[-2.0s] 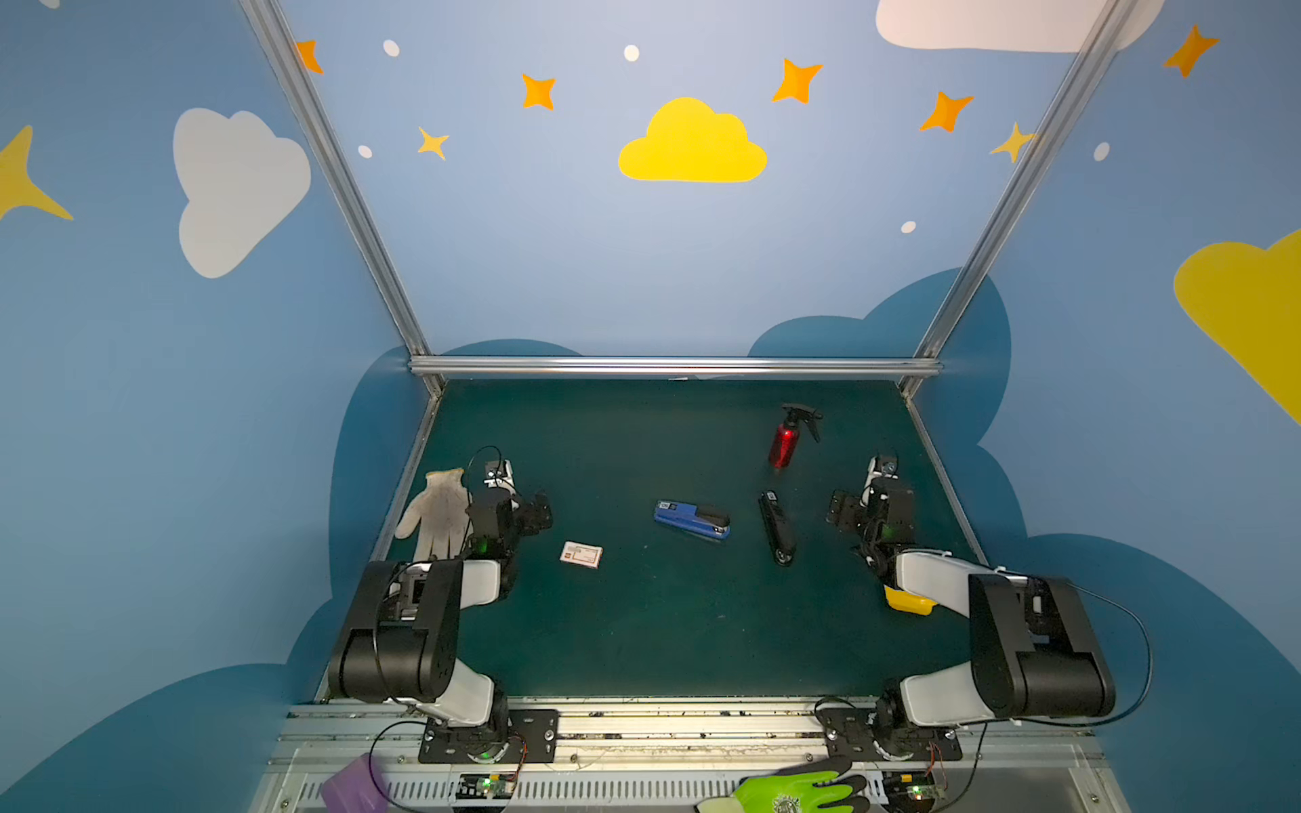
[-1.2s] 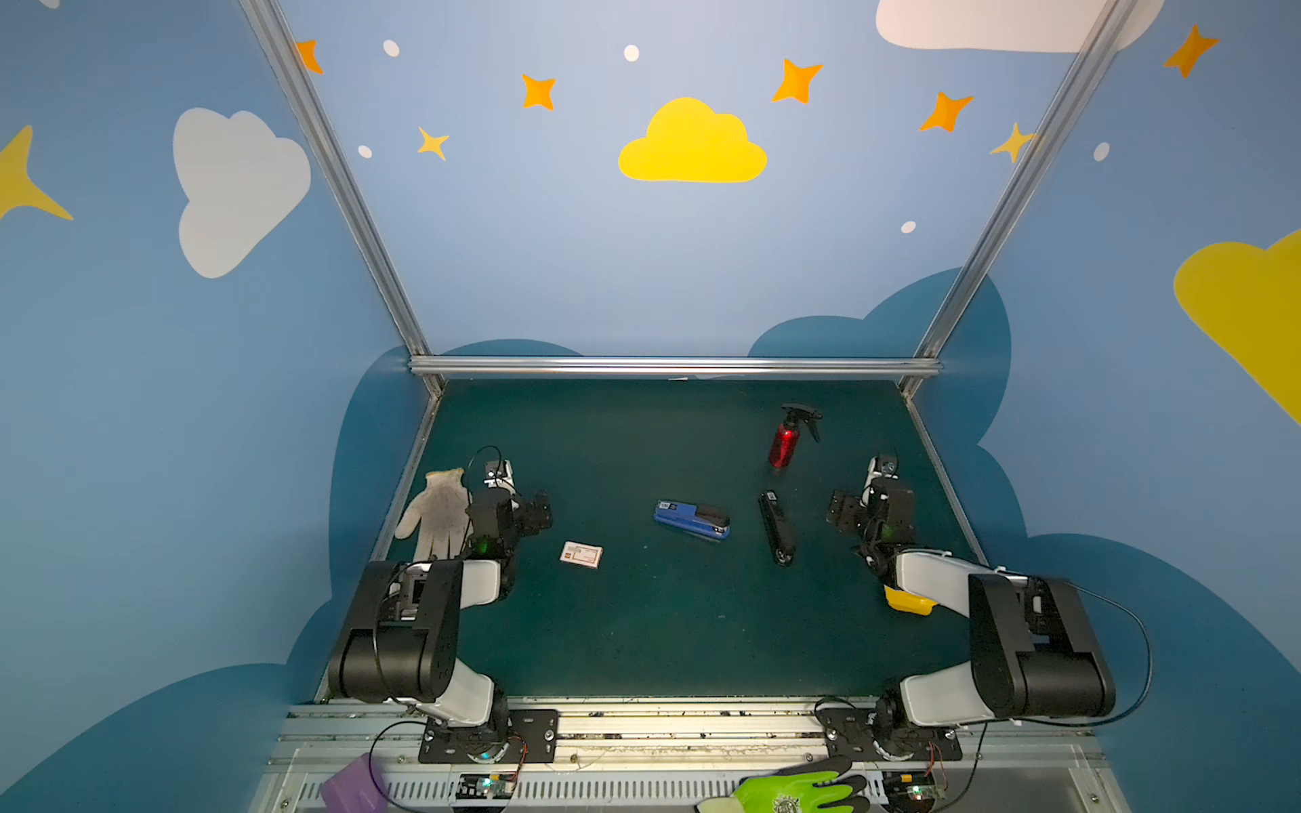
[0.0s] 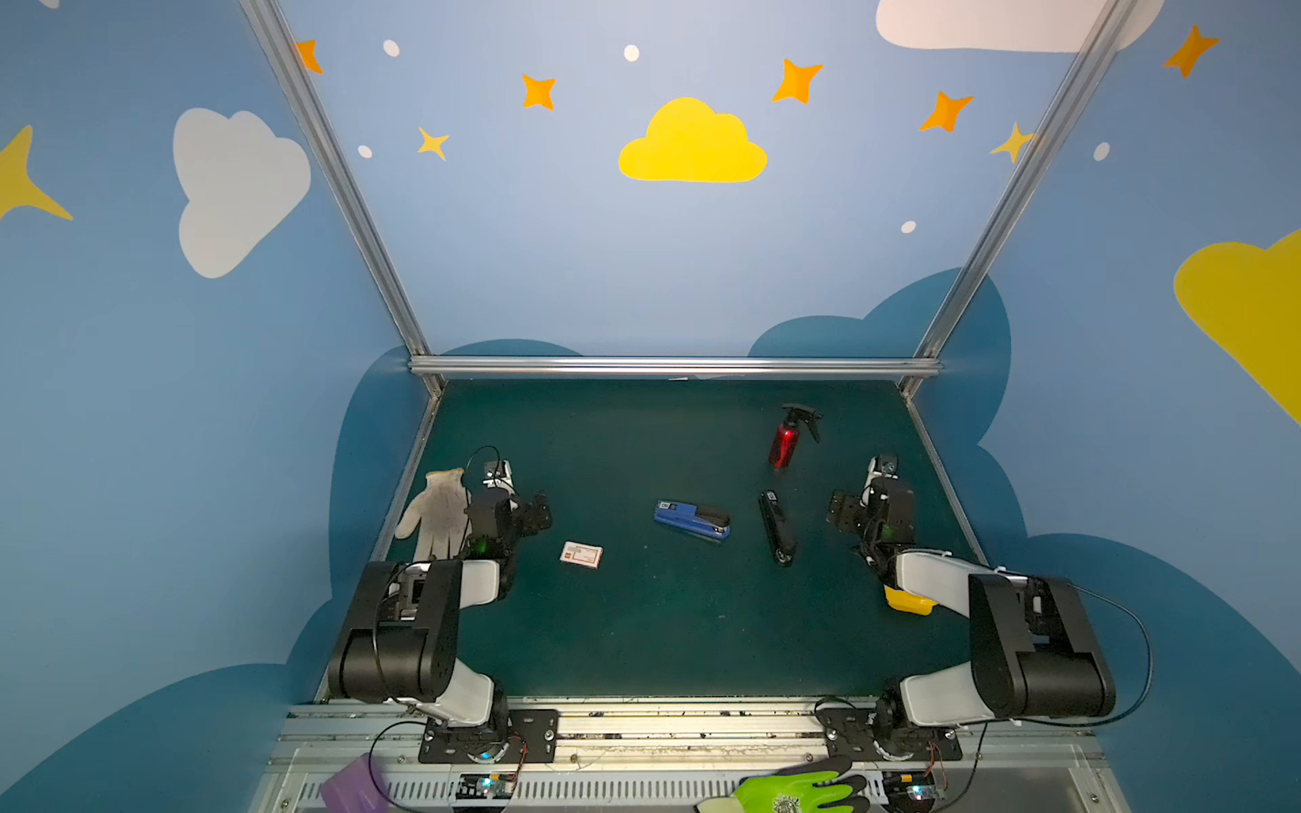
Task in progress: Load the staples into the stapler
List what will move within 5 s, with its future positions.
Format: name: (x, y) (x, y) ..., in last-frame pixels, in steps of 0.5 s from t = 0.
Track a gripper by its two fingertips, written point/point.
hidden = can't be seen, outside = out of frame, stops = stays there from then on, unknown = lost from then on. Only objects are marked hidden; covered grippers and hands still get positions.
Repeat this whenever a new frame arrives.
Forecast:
blue stapler: (691, 520) (691, 520) (691, 520) (691, 520) (691, 520) (692, 525) (685, 536) (682, 544) (666, 548) (652, 545) (649, 539)
left gripper: (545, 498)/(549, 522) (518, 435)/(533, 461) (618, 441)/(624, 465) (711, 519)/(692, 535) (728, 528)/(704, 538) (724, 522)/(708, 537) (718, 523)/(709, 539) (710, 525)/(707, 543) (689, 527)/(693, 542) (671, 523)/(679, 538) (664, 520)/(674, 535)
right gripper: (836, 496)/(829, 520) (864, 461)/(852, 488) (846, 496)/(836, 520) (830, 515)/(825, 539) (820, 522)/(821, 544) (814, 525)/(819, 547) (800, 529)/(808, 549) (790, 534)/(798, 554) (748, 530)/(753, 546) (706, 510)/(708, 522) (689, 509)/(693, 519)

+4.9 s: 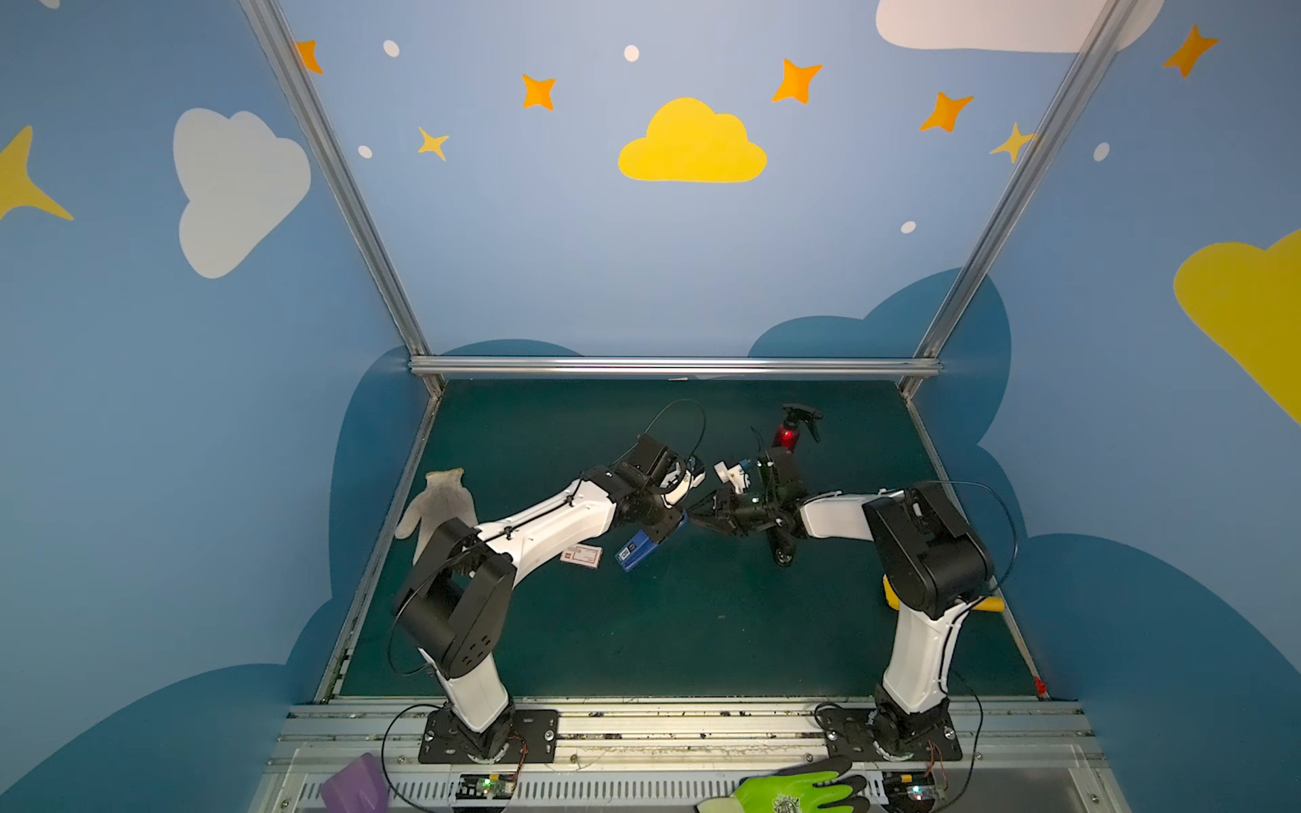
left gripper: (665, 520)/(675, 535) (661, 520)/(671, 535) (659, 520)/(669, 535) (648, 515)/(657, 528) (634, 516)/(642, 526) (637, 545)/(645, 555) (648, 577)/(659, 584) (656, 596)/(671, 602) (661, 605)/(680, 611) stops
right gripper: (689, 510)/(693, 520) (689, 506)/(693, 516) (677, 512)/(681, 522) (670, 498)/(674, 506) (669, 484)/(673, 492) (679, 476)/(683, 484) (682, 474)/(686, 482) (682, 474)/(686, 482) (681, 471)/(686, 480) (695, 457)/(701, 470) (691, 463)/(705, 478)

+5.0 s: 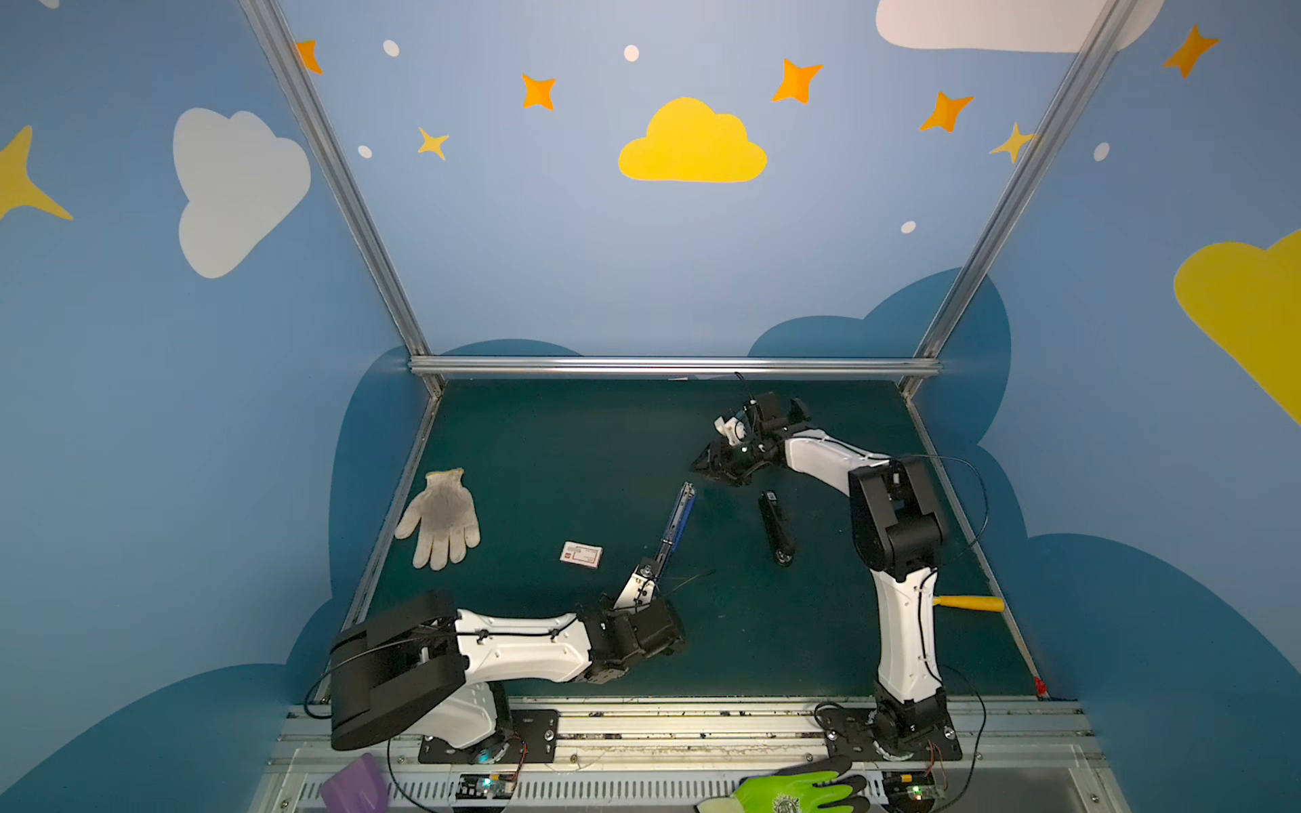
blue stapler: (665, 547) (665, 545) (670, 550) (683, 552) (682, 553) (683, 548) (690, 520) (691, 484) stops
left gripper: (655, 610)/(677, 618) (642, 606)/(667, 618) (643, 583)/(664, 599) (656, 553)/(671, 571) (618, 558)/(632, 580) (602, 563)/(612, 588) (598, 566)/(605, 592) (600, 567)/(606, 593) (612, 563)/(614, 589) (655, 547)/(655, 575) (661, 545)/(661, 575)
right gripper: (691, 463)/(705, 478) (663, 476)/(687, 482) (682, 505)/(707, 509) (701, 530)/(724, 532) (676, 541)/(694, 545) (673, 540)/(690, 540) (682, 514)/(699, 512) (683, 476)/(701, 476) (693, 486)/(722, 490) (764, 518)/(799, 522) (753, 527)/(782, 527)

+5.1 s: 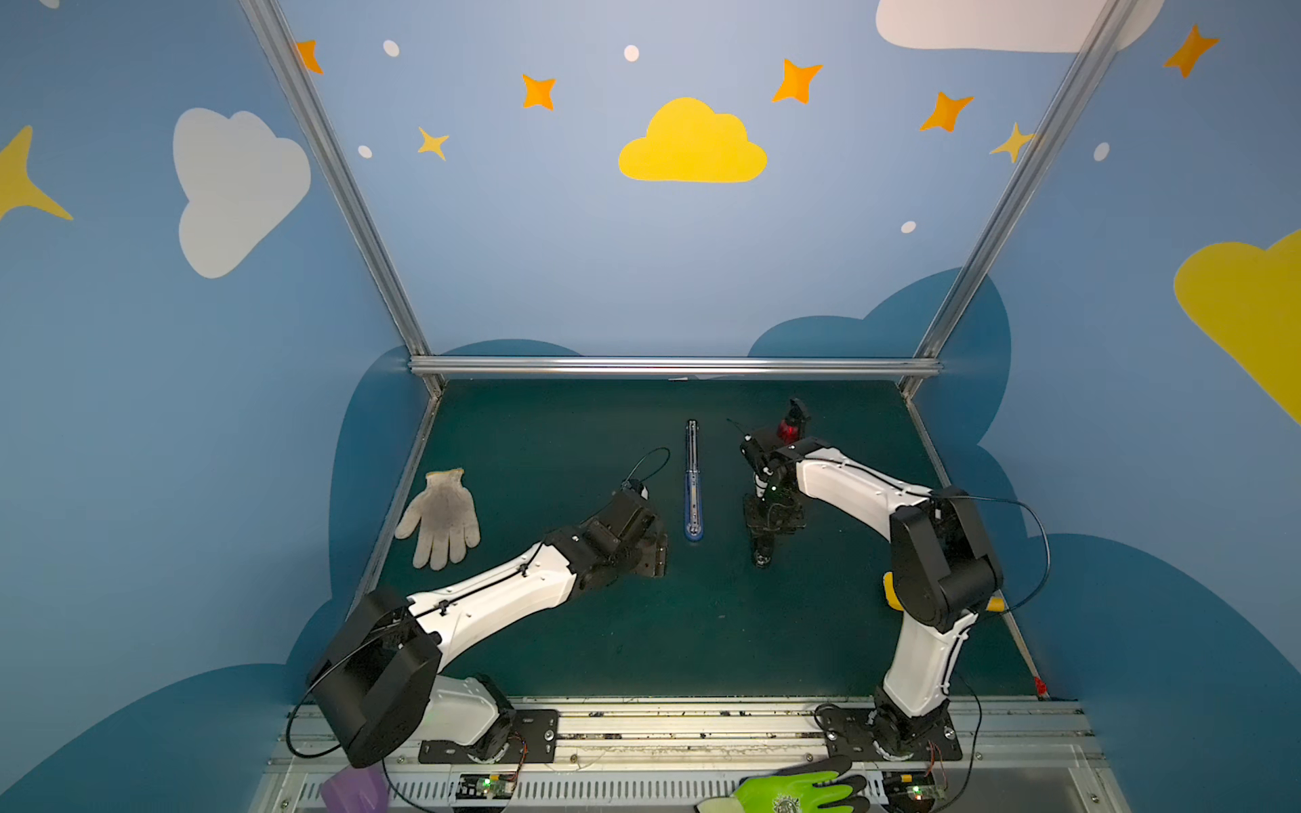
black stapler: (764, 528) (750, 530) (740, 537) (738, 537) (738, 537) (736, 540) (734, 546) (739, 558) (744, 569) stops
left gripper: (663, 545)/(663, 575) (663, 545)/(663, 575) (667, 545)/(665, 575) (703, 546)/(681, 566) (726, 552)/(694, 564) (738, 555)/(707, 564) (745, 556)/(719, 566) (746, 559)/(725, 570) (750, 561)/(736, 578) (748, 564)/(738, 584) (756, 561)/(753, 579)
right gripper: (750, 528)/(779, 528) (738, 533)/(766, 533) (730, 541)/(758, 539) (766, 545)/(784, 557) (787, 549)/(803, 570) (792, 552)/(812, 576) (798, 553)/(815, 579) stops

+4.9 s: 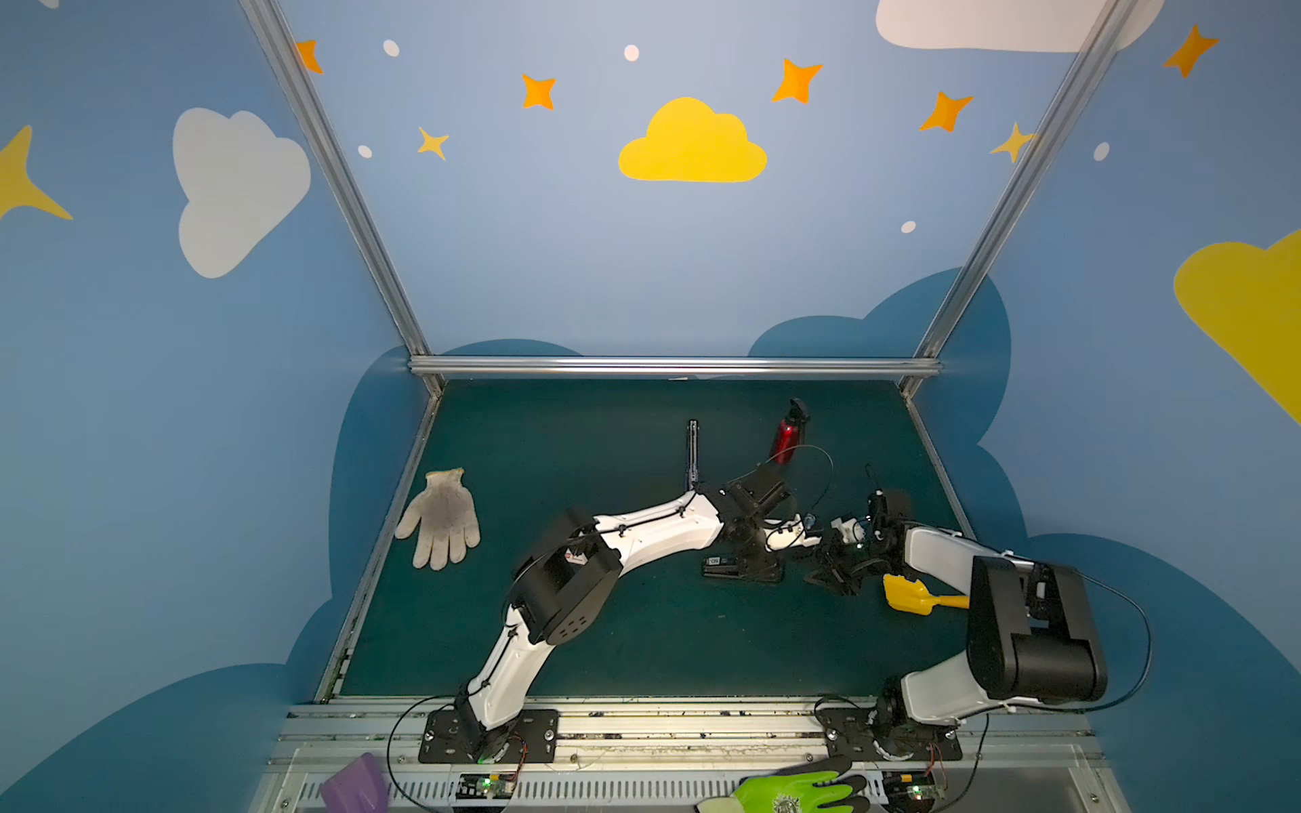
black stapler: (744, 569) (732, 572) (721, 575) (714, 577) (716, 575) (718, 573) (728, 557) (732, 560) (733, 565) stops
left gripper: (758, 561)/(754, 579) (747, 560)/(747, 578) (736, 559)/(740, 576) (728, 558)/(735, 574) (725, 555)/(733, 570) (722, 553)/(732, 567) (703, 549)/(712, 563) (682, 569)/(677, 592) (674, 593)/(661, 623) (671, 605)/(657, 638) (664, 609)/(651, 641)
right gripper: (803, 561)/(811, 583) (796, 562)/(802, 581) (789, 563)/(792, 579) (779, 561)/(782, 575) (765, 555)/(769, 568) (750, 549)/(756, 561) (766, 533)/(770, 543) (777, 528)/(781, 538) (783, 524)/(787, 534) (788, 522)/(792, 533) (793, 522)/(798, 534)

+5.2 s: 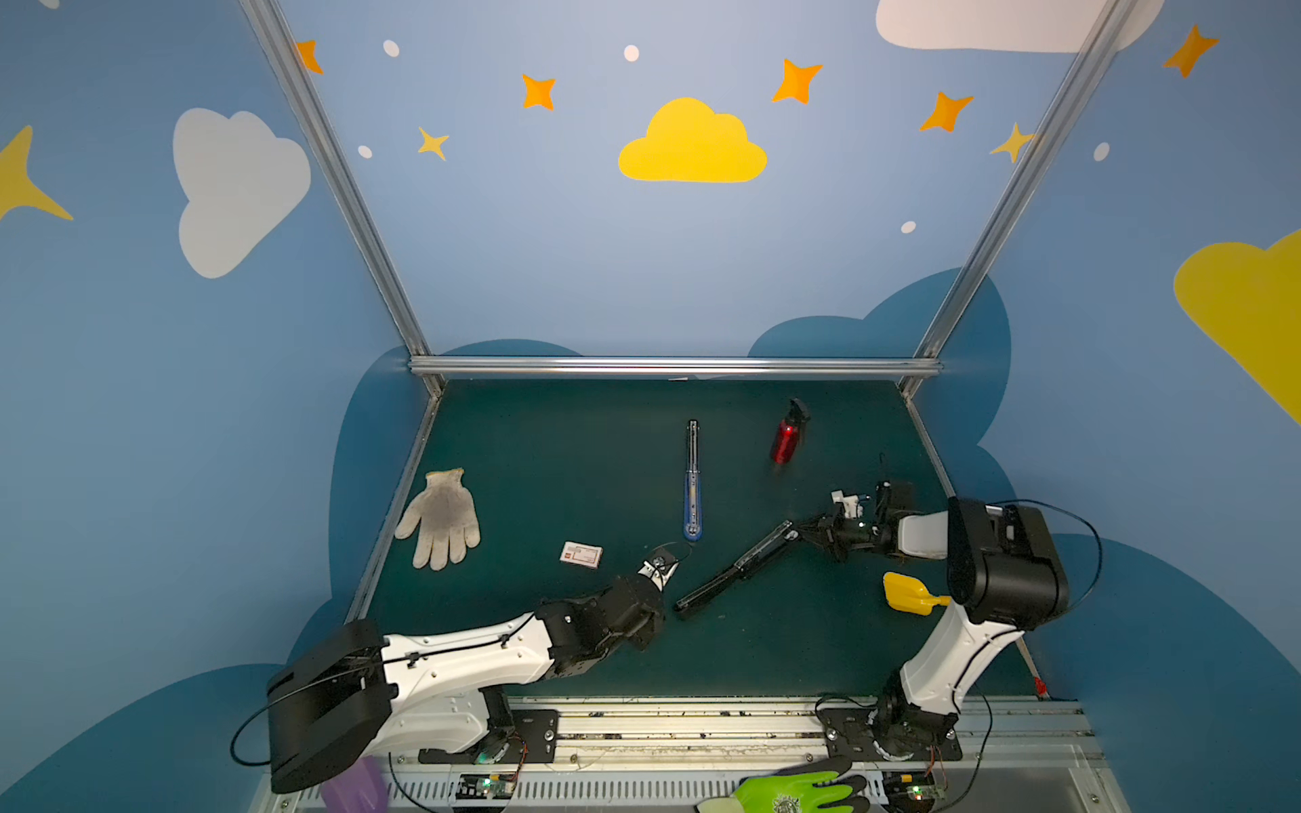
black stapler: (736, 571) (741, 576) (742, 577) (742, 577) (742, 577) (742, 577) (742, 577) (745, 575) (757, 563) (770, 550) (781, 541)
left gripper: (661, 610)/(648, 642) (659, 608)/(647, 641) (653, 587)/(643, 620) (644, 572)/(634, 606) (638, 571)/(628, 606) (633, 574)/(623, 610) stops
right gripper: (795, 522)/(801, 535) (808, 531)/(821, 551) (783, 505)/(792, 526) (754, 531)/(772, 550) (747, 546)/(767, 563) (745, 558)/(765, 573) (743, 569)/(763, 584) (742, 575)/(762, 589) (754, 561)/(773, 567) (765, 547)/(784, 546) (774, 537)/(793, 528)

